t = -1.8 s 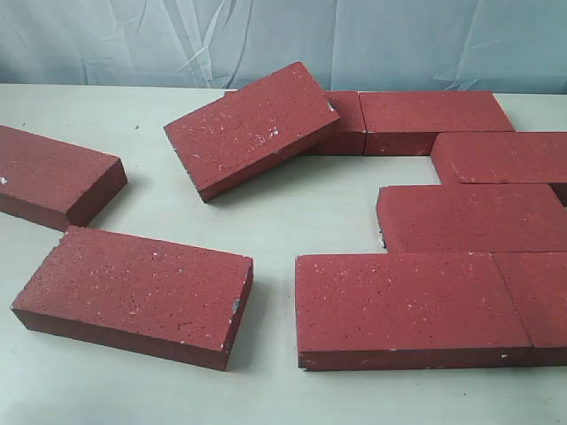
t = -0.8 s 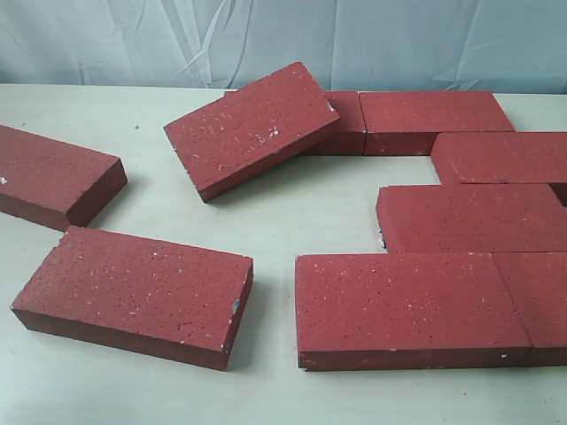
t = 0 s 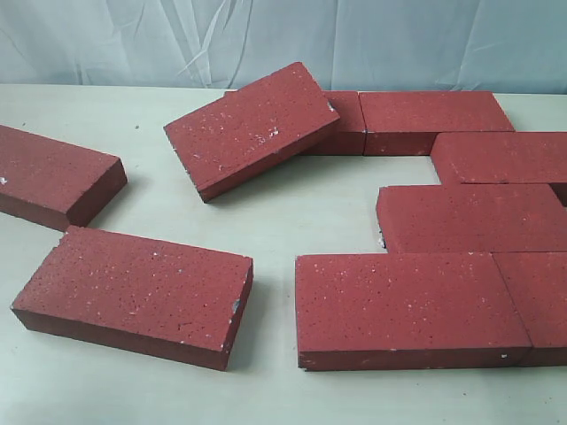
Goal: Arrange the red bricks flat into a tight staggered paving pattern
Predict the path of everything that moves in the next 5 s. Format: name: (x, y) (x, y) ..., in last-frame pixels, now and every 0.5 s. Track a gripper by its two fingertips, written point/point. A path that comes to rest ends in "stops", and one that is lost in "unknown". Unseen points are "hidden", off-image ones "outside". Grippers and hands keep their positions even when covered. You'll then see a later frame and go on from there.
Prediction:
red brick: (253, 130) (253, 130) (253, 130) (253, 130) (253, 130) (253, 130) (253, 130) (253, 130) (249, 132) (232, 149) (232, 149)
robot's right gripper: outside outside outside outside outside (554, 13)/(554, 13) (442, 44)/(442, 44) (357, 72)/(357, 72) (332, 121)/(332, 121) (307, 164)/(307, 164) (295, 77)/(295, 77)

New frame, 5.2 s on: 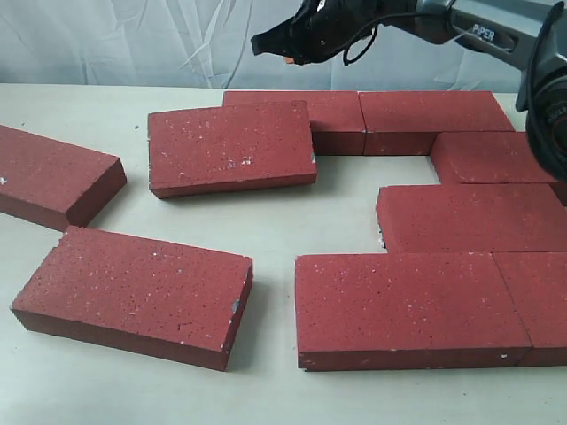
red brick: (232, 149) (230, 152) (223, 172) (223, 172) (223, 172) (242, 170) (268, 169) (302, 169) (325, 169) (334, 170) (334, 170)
robot's right gripper: (288, 58)/(288, 58) (285, 105)/(285, 105) (283, 113)/(283, 113) (241, 126)/(241, 126) (233, 157)/(233, 157) (260, 169)/(260, 169) (286, 170)/(286, 170) (322, 171)/(322, 171) (346, 169)/(346, 169) (368, 146)/(368, 146) (290, 146)/(290, 146)

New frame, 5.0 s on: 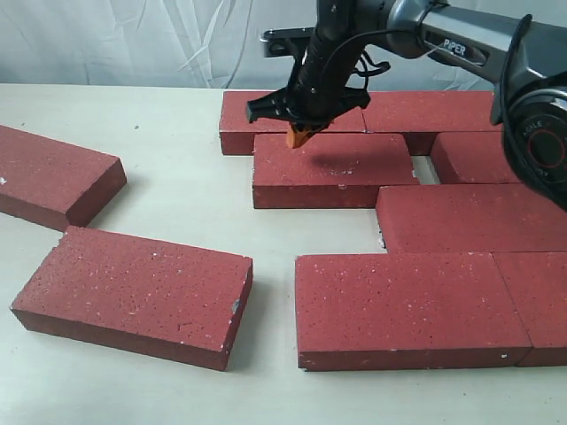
red brick: (334, 170) (334, 170) (338, 170) (353, 169) (357, 170) stops
robot's right gripper: (290, 146)/(290, 146) (233, 158)/(233, 158) (239, 187)/(239, 187) (265, 189)/(265, 189) (249, 163)/(249, 163) (253, 168)/(253, 168) (246, 178)/(246, 178) (291, 159)/(291, 159) (379, 133)/(379, 133) (392, 151)/(392, 151) (392, 150)/(392, 150)

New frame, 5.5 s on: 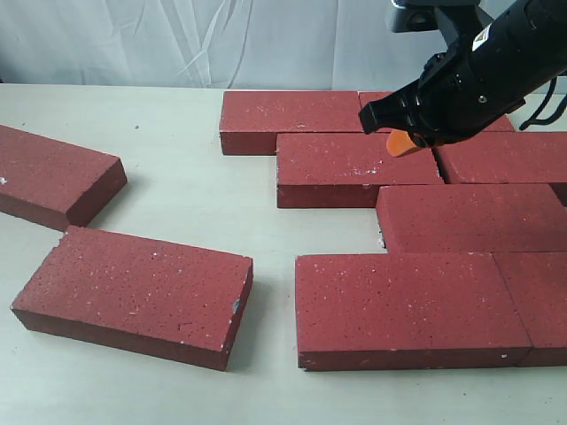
red brick: (138, 296) (138, 296) (138, 296) (138, 296) (138, 296) (138, 296) (138, 296) (141, 294) (156, 285) (169, 277) (179, 273)
robot's left gripper: outside outside outside outside outside outside (10, 258)/(11, 258) (46, 264)/(47, 264) (52, 265)/(53, 265) (78, 270)/(78, 270) (83, 268)/(84, 268)
robot's right gripper: (392, 149)/(392, 149) (391, 149)/(391, 149) (391, 149)/(391, 149) (388, 149)/(388, 149) (355, 160)/(355, 160) (262, 207)/(262, 207) (192, 309)/(192, 309) (168, 380)/(168, 380) (197, 355)/(197, 355) (214, 331)/(214, 331) (214, 326)/(214, 326)

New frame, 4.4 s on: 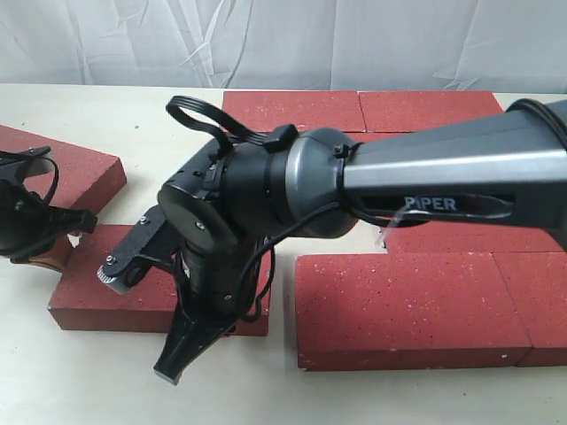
red brick: (167, 278) (175, 275) (191, 264) (195, 255) (194, 252) (192, 249) (192, 246) (195, 243) (200, 238) (202, 232) (202, 231)
robot's left gripper: (75, 271)/(76, 271) (83, 268)/(83, 268) (97, 254)/(97, 254) (96, 248)/(96, 248) (87, 252)/(88, 252) (89, 250)/(90, 250) (73, 246)/(74, 246) (100, 239)/(101, 239) (108, 234)/(108, 234) stops
robot's right gripper: (213, 333)/(213, 333) (215, 330)/(215, 330) (213, 314)/(213, 314) (222, 293)/(222, 293) (212, 279)/(212, 279) (209, 267)/(209, 267) (175, 292)/(175, 292) (203, 294)/(203, 294) (199, 287)/(199, 287) (203, 274)/(203, 274) (209, 280)/(209, 280)

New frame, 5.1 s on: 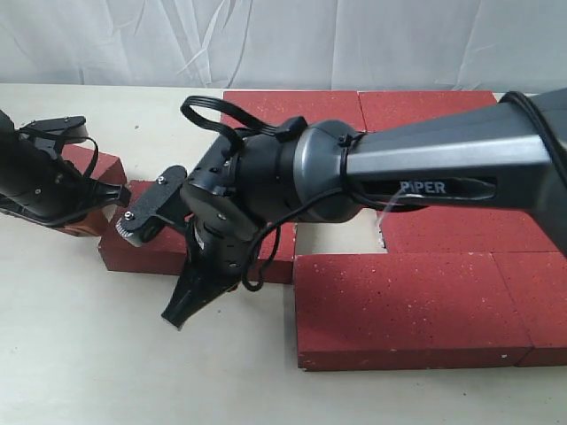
red brick: (202, 231) (203, 227) (205, 227) (214, 228) (240, 230) (272, 232) (291, 232) stops
robot's left gripper: (105, 231)/(105, 231) (106, 230)/(107, 230) (111, 228)/(111, 228) (124, 228)/(124, 228) (157, 237)/(157, 237) (172, 229)/(173, 229) (197, 237)/(197, 237) (205, 230)/(205, 230) (184, 228)/(185, 228) (159, 185)/(160, 185) (125, 146)/(125, 146)
robot's right gripper: (216, 281)/(216, 281) (239, 269)/(239, 269) (230, 271)/(230, 271) (211, 235)/(211, 235) (234, 230)/(234, 230) (320, 193)/(320, 193) (322, 193)/(322, 193) (323, 193)/(323, 193) (322, 191)/(322, 191) (302, 163)/(302, 163) (256, 134)/(256, 134)

